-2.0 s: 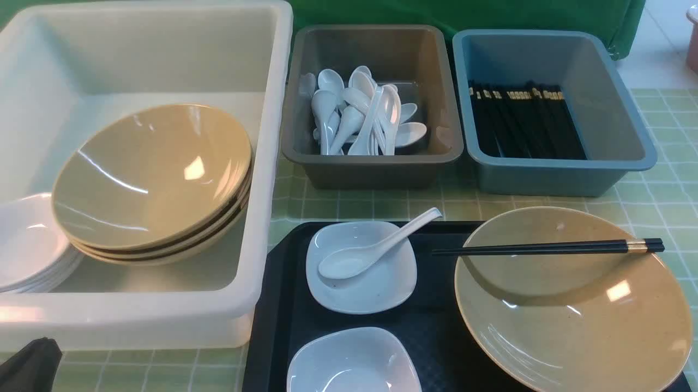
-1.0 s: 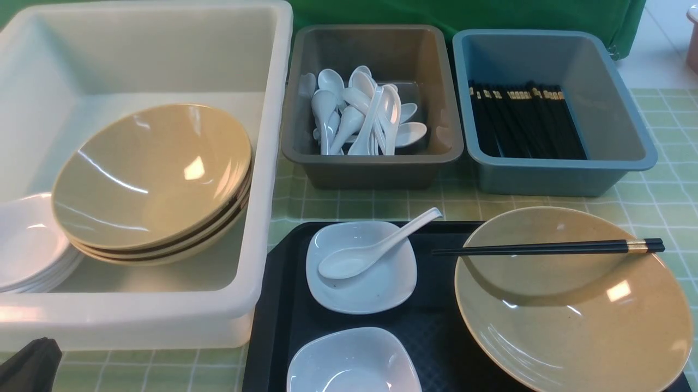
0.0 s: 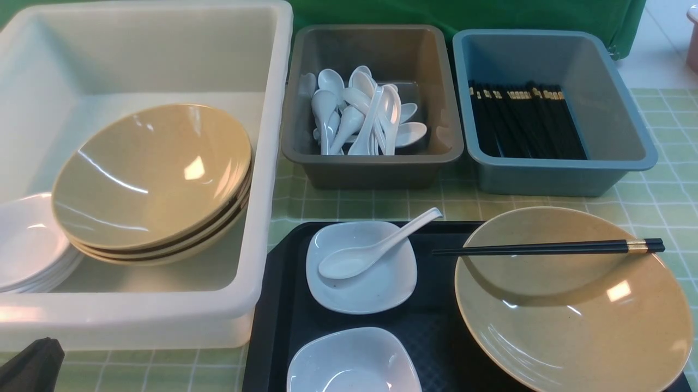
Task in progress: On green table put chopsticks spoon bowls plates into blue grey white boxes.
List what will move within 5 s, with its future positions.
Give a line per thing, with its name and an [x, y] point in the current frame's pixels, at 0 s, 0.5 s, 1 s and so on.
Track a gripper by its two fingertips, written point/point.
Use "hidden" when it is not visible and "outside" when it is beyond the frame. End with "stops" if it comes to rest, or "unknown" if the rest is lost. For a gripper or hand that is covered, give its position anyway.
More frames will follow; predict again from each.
pair of black chopsticks: [549, 248] [549, 248] [549, 248] [549, 248] [549, 248] [549, 248] [549, 248] [549, 248] [547, 244] [546, 214] [555, 103]
robot's left gripper: [51, 346]/[51, 346] [51, 346]/[51, 346] [9, 290]/[9, 290] outside outside [167, 211]/[167, 211] [188, 255]/[188, 255] [202, 298]/[202, 298] [207, 287]/[207, 287] [207, 285]/[207, 285] [206, 277]/[206, 277]
robot's right gripper: outside outside outside outside outside outside [608, 265]/[622, 239] [570, 252]/[565, 206] [546, 266]/[539, 230] [541, 228]/[540, 220] [540, 99]/[545, 94]

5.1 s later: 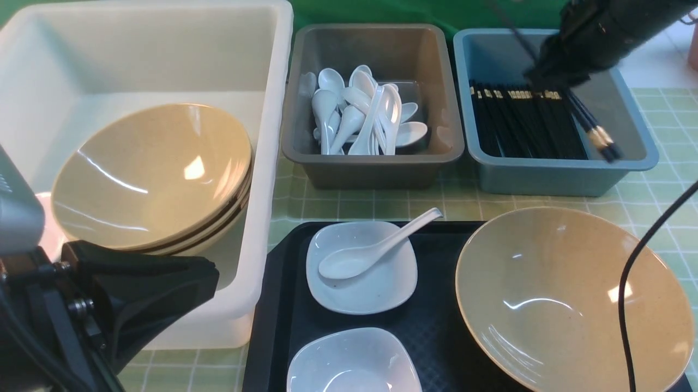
pair of black chopsticks: [556, 81] [542, 96] [534, 120] [531, 123] hidden [530, 124] stops
white soup spoon: [374, 247] [374, 247] [374, 247] [374, 247] [374, 247] [374, 247] [374, 247] [373, 249] [370, 251] [369, 203] [375, 81]
robot's left gripper: [206, 277]/[206, 277] [206, 276]/[206, 276] [206, 276]/[206, 276] [211, 258]/[211, 258] [235, 271]/[239, 274] [230, 346]/[233, 351] [230, 348]/[232, 353] [229, 348]/[232, 353] [229, 348]/[232, 353] [229, 348]/[231, 353] [232, 311]/[234, 316]
robot's right gripper: [538, 61]/[545, 57] [522, 78]/[535, 81] [520, 77]/[555, 85] [553, 86]/[595, 76] [482, 178]/[497, 130] [429, 187]/[420, 144] [411, 205]/[396, 167] [423, 219]/[411, 188] [427, 228]/[422, 213] [428, 192]/[424, 182] [435, 74]/[442, 65]

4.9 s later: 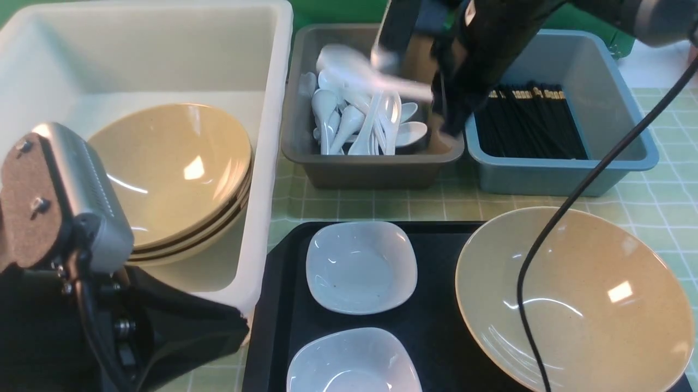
white soup spoon: [373, 77] [383, 94] [383, 107] [383, 120] [383, 120] [383, 120] hidden hidden hidden [383, 120] [383, 120]
large tan bowl: [574, 303] [574, 303] [574, 303] [574, 303] [574, 303] [574, 303] [574, 303] [570, 293] [553, 242] [536, 191] [244, 74]
robot's left gripper: [231, 329]/[233, 334] [238, 217]/[241, 221] [243, 248]/[246, 252] [281, 238]/[284, 241] [317, 250]/[320, 253] [323, 226]/[340, 238] [431, 216]/[476, 247] [457, 224]/[505, 240] [481, 265]/[485, 267] [443, 142]/[444, 143] [157, 23]/[159, 23]
robot's right gripper: [435, 93]/[439, 82] [409, 115]/[421, 109] [437, 101]/[479, 77] [538, 60]/[558, 46] [630, 158]/[632, 157] [614, 198]/[619, 193] [686, 258]/[690, 250] outside outside [694, 281]/[695, 278] [674, 195]/[675, 191]

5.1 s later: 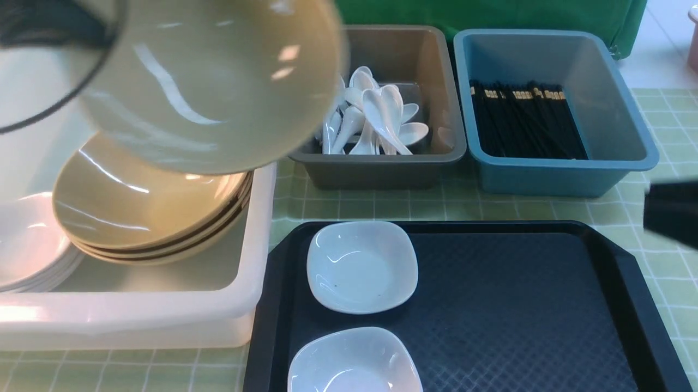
large tan bowl: [205, 59] [126, 134] [121, 163] [143, 167] stops
small white dish: [354, 375] [354, 375] [354, 375] [354, 375] [354, 375] [354, 375] [354, 375] [354, 375] [368, 385] [424, 357] [348, 153]
robot's left gripper: [101, 40]/[102, 40] [11, 162]/[12, 161] [48, 189]/[60, 182] outside/[11, 146] [223, 189]/[269, 202] [315, 330]/[344, 377] [326, 311]/[341, 361] [325, 345]/[341, 391] [339, 385]/[341, 389] [396, 337]/[397, 339] [357, 127]/[358, 127]
robot's right gripper: [676, 156]/[678, 153] [657, 132]/[659, 129] [653, 142]/[656, 137] [651, 148]/[654, 143] [648, 155]/[652, 149] [643, 171]/[647, 163] [638, 189]/[642, 180] stops

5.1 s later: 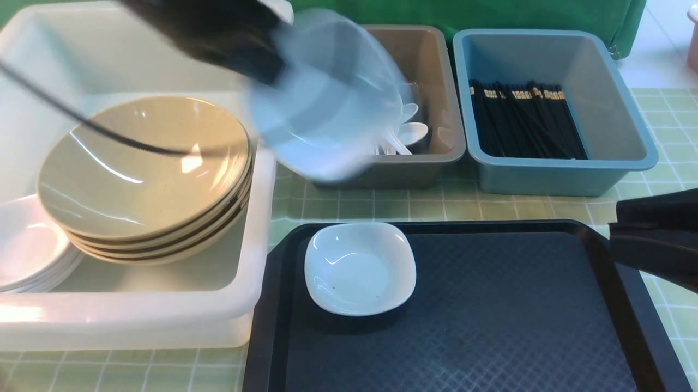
small white dish: [325, 96] [109, 116] [1, 196] [4, 205] [11, 232] [13, 235] [13, 235] [13, 235] hidden hidden hidden
small white dish: [360, 269] [360, 269] [360, 269] [360, 269] [360, 269] [360, 269] [360, 269] [360, 269] [360, 269] [362, 275] [385, 283]
robot's left gripper: [281, 73]/[282, 74] outside outside outside outside outside [173, 120]/[216, 135] [334, 142]/[364, 164] [351, 195]/[364, 228] [358, 229]/[370, 256] [372, 244]/[373, 245]
robot's right gripper: [632, 190]/[640, 172] [519, 79]/[526, 61] [411, 111]/[420, 94] [409, 115]/[418, 97] [407, 114]/[417, 94] [408, 121]/[418, 101] [486, 191]/[493, 164] [579, 194]/[587, 161] [583, 208]/[590, 173] [585, 212]/[592, 176] [587, 213]/[595, 174]

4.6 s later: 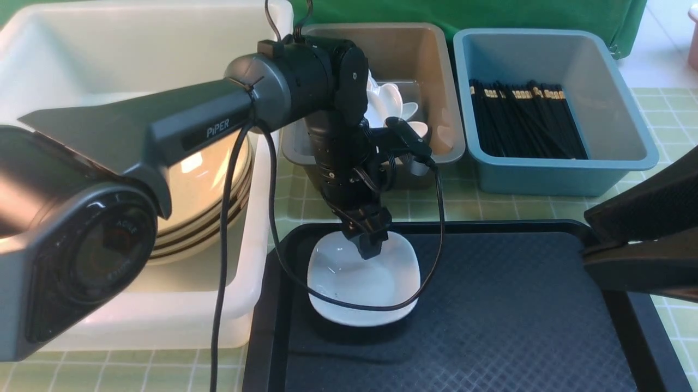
small white dish: [363, 278] [390, 284] [392, 285] [395, 287] [405, 297] [410, 266] [330, 186] [95, 139] [9, 196] [5, 219] [11, 229]
robot's left gripper: [364, 233]/[373, 254] [373, 245]/[374, 246] [369, 233]/[379, 246] [347, 242]/[368, 266] [367, 273]/[385, 290] [388, 266]/[389, 267] [342, 152]/[343, 152] [16, 143]/[18, 142] outside outside outside
robot's right gripper: [585, 213]/[592, 177] [587, 213]/[595, 174] [588, 212]/[596, 173] [592, 222]/[599, 184] [593, 226]/[600, 187] [594, 230]/[601, 191] [549, 209]/[555, 170] [375, 126]/[376, 122] [249, 162]/[250, 159] stops

